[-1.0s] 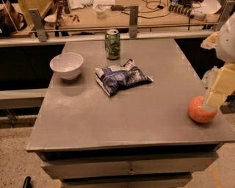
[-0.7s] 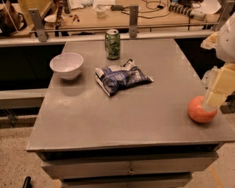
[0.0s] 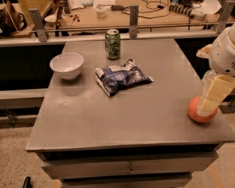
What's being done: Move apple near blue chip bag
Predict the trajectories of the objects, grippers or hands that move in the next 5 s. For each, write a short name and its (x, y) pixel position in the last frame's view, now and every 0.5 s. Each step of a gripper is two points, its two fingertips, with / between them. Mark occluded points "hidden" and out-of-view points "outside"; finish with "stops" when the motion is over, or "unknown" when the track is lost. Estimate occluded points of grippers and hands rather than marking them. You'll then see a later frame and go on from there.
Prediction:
red apple: (202, 109) (202, 109) (202, 109) (202, 108) (202, 104) (197, 95) (193, 87) (184, 79) (166, 72) (157, 80) (153, 83)
robot gripper: (203, 114)/(198, 55) (204, 117)/(198, 61) (207, 120)/(200, 67) (207, 120)/(199, 76) (202, 115)/(196, 91) (198, 106)/(192, 83) (194, 98)/(187, 75) (185, 90)/(178, 67) (166, 83)/(160, 61) (158, 91)/(152, 70) (154, 93)/(148, 72)

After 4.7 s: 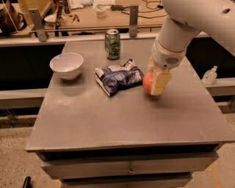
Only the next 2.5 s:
red apple: (155, 83) (153, 83) (151, 83) (150, 84) stops
robot gripper: (155, 93)/(149, 72) (153, 93)/(148, 72) (151, 94)/(146, 72) (153, 95)/(147, 70) (163, 100)/(155, 61) (169, 104)/(159, 56)

